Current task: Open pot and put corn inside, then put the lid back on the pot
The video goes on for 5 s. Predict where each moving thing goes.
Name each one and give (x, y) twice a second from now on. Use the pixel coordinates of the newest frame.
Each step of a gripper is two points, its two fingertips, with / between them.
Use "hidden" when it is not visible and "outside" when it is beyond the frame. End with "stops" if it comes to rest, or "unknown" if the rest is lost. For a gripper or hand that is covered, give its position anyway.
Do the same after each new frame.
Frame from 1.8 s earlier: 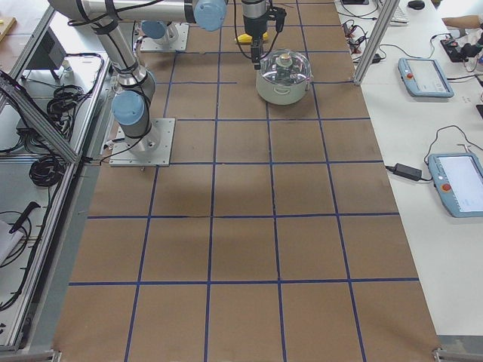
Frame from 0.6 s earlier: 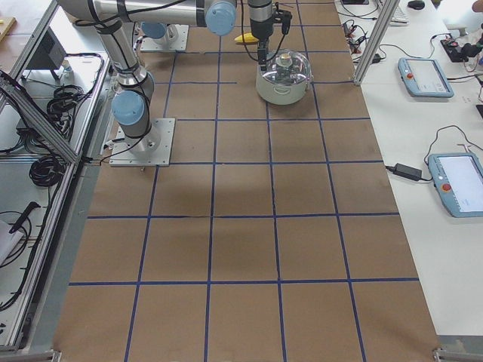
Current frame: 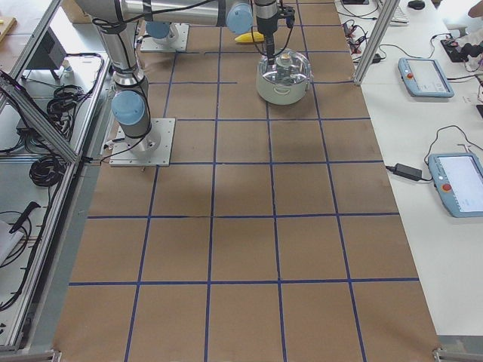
robot's left gripper: outside/(264, 1) (258, 7)/(261, 16) (253, 19)/(257, 28) (254, 25)/(258, 34) (252, 28)/(256, 37) (252, 32)/(255, 38) (257, 31)/(258, 34) (263, 21)/(264, 23) (270, 11)/(271, 13) stops
robot's right gripper: (269, 51)/(271, 64) (261, 49)/(264, 62) (274, 49)/(277, 62) (276, 51)/(280, 64) (273, 48)/(279, 60) (276, 47)/(282, 59) (283, 50)/(289, 61) (281, 53)/(286, 63) stops

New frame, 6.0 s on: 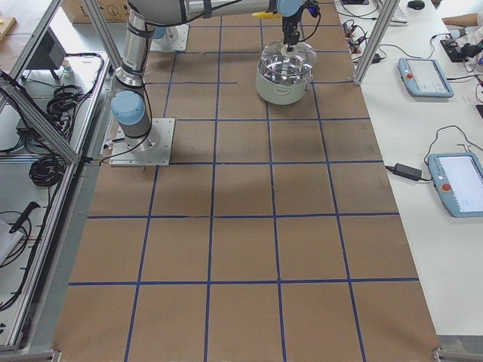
yellow corn cob: (269, 14) (273, 15) (278, 35) (284, 57) (288, 76) stops
robot's left gripper: (273, 11)/(274, 13) (276, 11)/(277, 13) (284, 28)/(287, 29) (287, 51)/(291, 53) (281, 49)/(295, 56) (288, 33)/(295, 44) (288, 9)/(291, 20) outside outside outside outside

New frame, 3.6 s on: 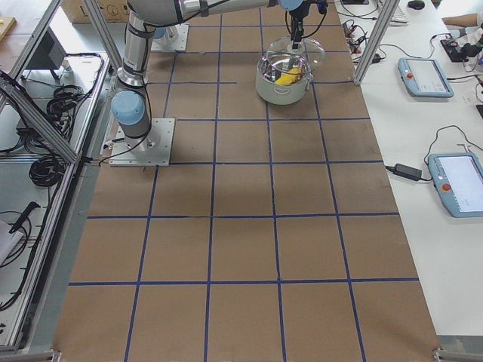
glass pot lid: (296, 56) (293, 59) (290, 61) (288, 64) (286, 64) (285, 64) stops
robot's right gripper: (293, 41)/(295, 48) (292, 44)/(294, 50) (287, 49)/(289, 55) (286, 50)/(287, 57) (283, 52)/(285, 58) stops

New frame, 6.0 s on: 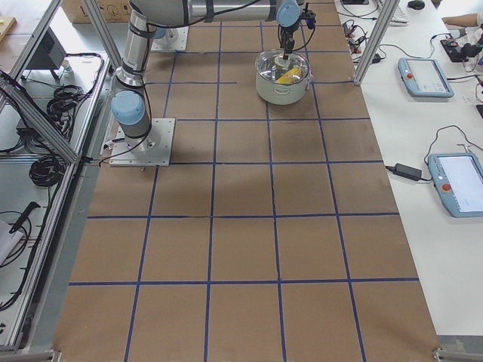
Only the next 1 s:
robot's right gripper: (282, 49)/(285, 59) (292, 44)/(294, 57) (278, 40)/(280, 54)

